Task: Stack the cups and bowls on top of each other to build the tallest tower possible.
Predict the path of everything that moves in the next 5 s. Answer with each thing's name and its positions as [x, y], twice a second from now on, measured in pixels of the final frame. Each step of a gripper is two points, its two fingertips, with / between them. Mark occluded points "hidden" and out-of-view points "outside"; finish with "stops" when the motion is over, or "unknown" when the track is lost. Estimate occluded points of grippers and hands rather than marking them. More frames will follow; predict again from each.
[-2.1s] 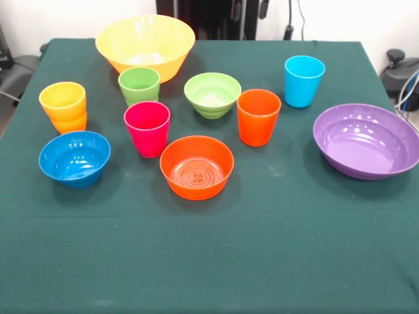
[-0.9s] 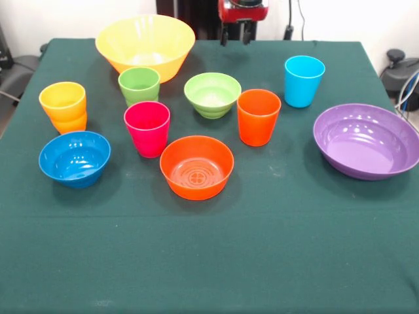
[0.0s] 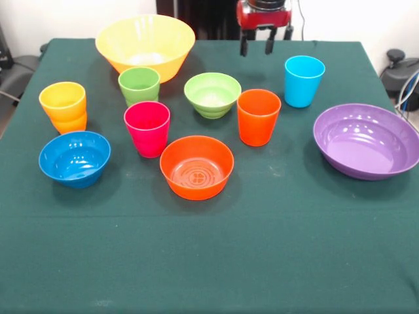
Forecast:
light blue cup: [303, 80] [303, 80] [303, 80] [303, 80] [303, 81] [303, 85] [307, 91] [313, 90] [316, 75] [316, 53] [328, 60]
gripper: [268, 53]/[250, 55] [283, 55]/[263, 56] [294, 63]/[273, 64] [302, 68]/[281, 68] [299, 81]/[279, 82] [293, 98]/[273, 99] [293, 103]/[293, 103] [296, 104]/[296, 104] [298, 81]/[298, 81] [296, 63]/[296, 63] [306, 70]/[306, 70]

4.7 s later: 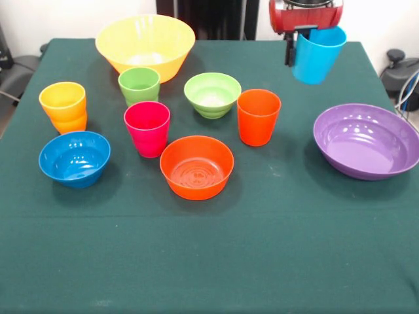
light blue cup: [318, 53] [335, 64] [355, 79] [374, 108] [382, 159] [372, 197] [344, 223] [318, 245] [300, 261] [297, 264] [298, 264]
gripper: [299, 66]/[299, 66] [315, 77]/[315, 77] [332, 95]/[332, 95] [349, 120]/[349, 120] [355, 177]/[355, 177] [348, 212]/[348, 212] [320, 233]/[320, 233] [290, 260]/[290, 260] [276, 274]/[276, 274] [275, 278]/[275, 278] [275, 278]/[275, 278]

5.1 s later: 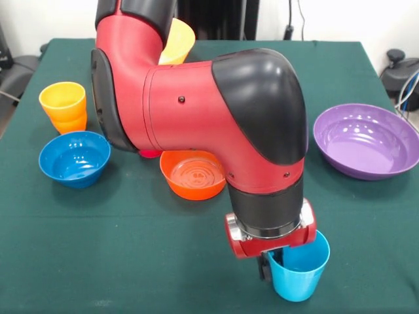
light blue cup: [299, 264] [305, 242] [292, 217] [259, 213] [232, 219] [226, 224] [219, 221] [215, 218] [215, 216] [223, 215] [223, 213]
gripper: [276, 277]/[276, 277] [284, 255]/[284, 255] [271, 229]/[271, 229] [237, 224]/[237, 224] [211, 231]/[211, 231] [206, 238]/[206, 238] [219, 236]/[193, 240] [208, 236]/[181, 240] [210, 229]/[183, 233] [218, 212]/[191, 216] [222, 197]/[195, 202]

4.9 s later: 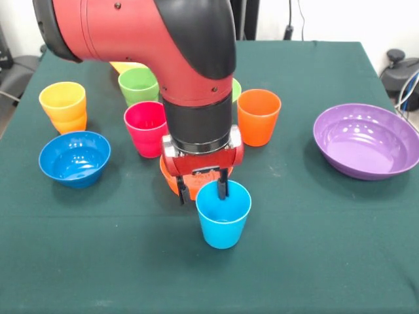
light blue cup: [223, 213] [223, 212] [231, 197] [249, 205] [246, 213] stops
orange bowl: [196, 167] [196, 167] [196, 167] [196, 167] [196, 167] [196, 167] [196, 167] [196, 167] [196, 167] [199, 165] [211, 148]
gripper: [221, 200]/[194, 204] [224, 192]/[196, 197] [231, 172]/[205, 177] [229, 142]/[204, 147] [223, 128]/[198, 133] [225, 127]/[200, 132] [225, 127]/[200, 132] [229, 131]/[205, 136] [236, 140]/[212, 145] [244, 143]/[221, 148] [249, 147]/[227, 153]

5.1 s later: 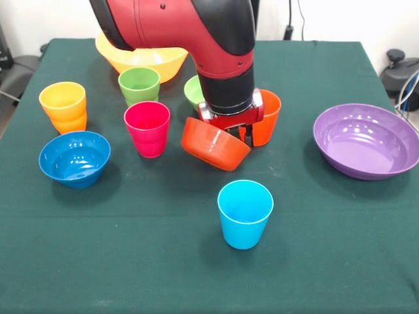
orange bowl: [214, 144] [210, 148] [210, 148] [198, 150] stops
gripper: [249, 148]/[227, 154] [250, 156]/[228, 162] [251, 164]/[228, 169] [249, 154]/[225, 160] [245, 145]/[220, 151] [240, 147]/[215, 152] [237, 158]/[212, 163] [226, 169]/[202, 173] [218, 168]/[195, 172] [199, 153]/[174, 156] [186, 149]/[160, 151]

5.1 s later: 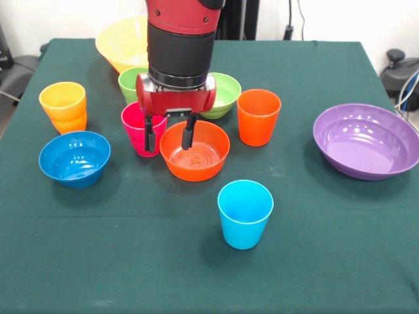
orange bowl: [195, 150] [195, 150] [195, 150] [190, 153] [195, 159] [202, 162] [208, 164] [220, 159] [227, 140] [231, 135] [238, 125]
gripper: [185, 148]/[158, 151] [183, 151]/[157, 153] [183, 160]/[158, 163] [183, 181]/[160, 184] [183, 184]/[165, 186] [179, 185]/[175, 186] [180, 185]/[178, 186] [190, 173]/[190, 173] [197, 153]/[197, 153] [199, 153]/[199, 153] [212, 136]/[212, 136]

